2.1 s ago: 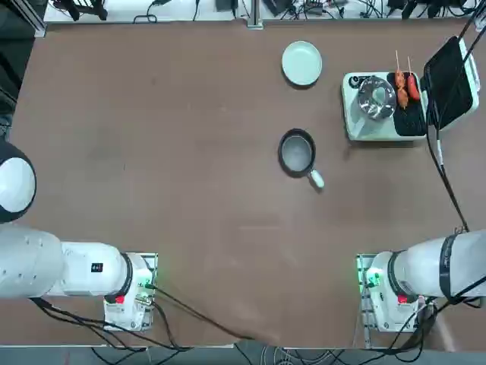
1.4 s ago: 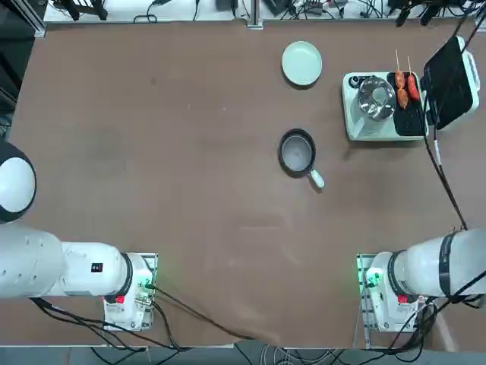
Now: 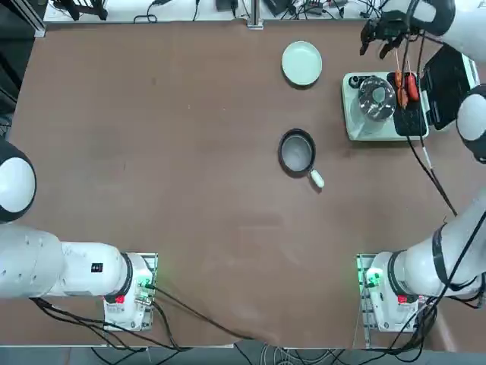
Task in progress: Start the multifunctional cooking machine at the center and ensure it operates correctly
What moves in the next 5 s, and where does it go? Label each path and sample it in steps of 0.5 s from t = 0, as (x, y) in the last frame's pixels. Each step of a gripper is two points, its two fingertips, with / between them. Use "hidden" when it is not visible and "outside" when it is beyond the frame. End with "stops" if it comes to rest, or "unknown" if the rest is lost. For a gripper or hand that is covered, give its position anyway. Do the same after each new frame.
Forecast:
right gripper: (361, 55)/(381, 59) (354, 64)/(372, 71) (352, 70)/(368, 77) (350, 74)/(365, 80) (350, 76)/(362, 82) (349, 78)/(361, 83) stops

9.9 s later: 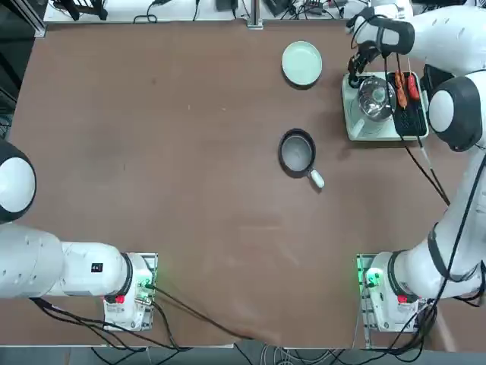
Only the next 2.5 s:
right gripper: (351, 75)/(354, 81) (363, 52)/(374, 55) (375, 30)/(394, 28) (383, 18)/(405, 15) (386, 16)/(408, 14) (388, 15)/(409, 13)

